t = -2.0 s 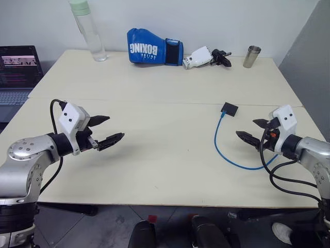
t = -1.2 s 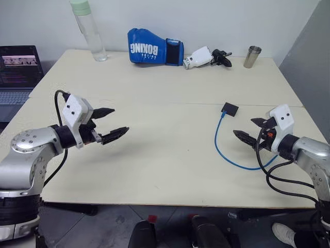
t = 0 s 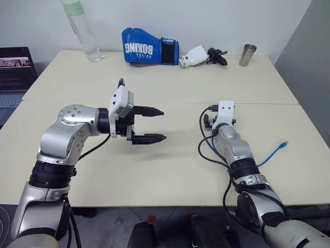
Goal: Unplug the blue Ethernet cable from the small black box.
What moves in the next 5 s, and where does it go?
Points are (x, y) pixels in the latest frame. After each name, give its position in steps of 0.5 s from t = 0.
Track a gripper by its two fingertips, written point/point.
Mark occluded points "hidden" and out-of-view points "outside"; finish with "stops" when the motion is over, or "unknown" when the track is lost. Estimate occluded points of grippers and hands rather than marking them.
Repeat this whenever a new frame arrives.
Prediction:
small black box: hidden hidden (212, 98) (155, 112) (152, 116) (149, 118) (154, 116) (152, 116) (152, 115) stops
blue Ethernet cable: (236, 152) (236, 153) (236, 153) (230, 147) (224, 143) (223, 143) (227, 143) stops
left gripper: (164, 114)/(167, 137) (157, 110)/(162, 132) (148, 106)/(156, 126) (138, 105)/(143, 114) (143, 108)/(146, 125) (133, 112)/(137, 128) (134, 116)/(136, 133) (147, 111)/(150, 124) (153, 114)/(155, 122) (155, 115)/(158, 121) (152, 115)/(154, 121)
right gripper: (228, 114)/(212, 114) (222, 110)/(213, 110) (216, 106)/(212, 106) (169, 116)/(168, 113) (162, 117)/(162, 113) (163, 121)/(162, 116) (168, 120)/(166, 115) (166, 120)/(164, 115) (166, 120)/(164, 115) (169, 123)/(167, 116) (176, 131)/(174, 120)

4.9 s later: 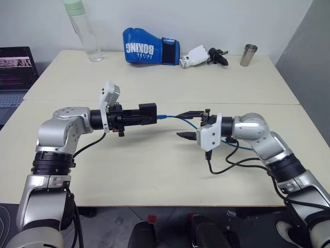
small black box: (148, 114) (156, 120) (157, 120) (157, 121) (157, 121) (157, 121) (158, 123) (150, 121) (146, 118) (135, 109) (129, 107)
blue Ethernet cable: (227, 142) (232, 144) (232, 144) (233, 144) (233, 145) (233, 145) (233, 145) (242, 142) (248, 144) (247, 141) (239, 141)
left gripper: (151, 113)/(153, 119) (157, 120)/(158, 127) (158, 120)/(159, 126) (158, 120)/(159, 127) (158, 121)/(159, 127) (158, 121)/(159, 127) (159, 122)/(160, 129) (152, 120)/(153, 127) (147, 117)/(149, 123) (134, 108)/(138, 113) (126, 106)/(132, 110)
right gripper: (176, 134)/(175, 117) (172, 117)/(170, 132) (167, 121)/(165, 134) (167, 121)/(164, 133) (167, 119)/(164, 132) (167, 122)/(165, 131) (169, 126)/(167, 131) (192, 133)/(190, 137) (210, 129)/(208, 134) (195, 105)/(189, 120) (176, 102)/(169, 122)

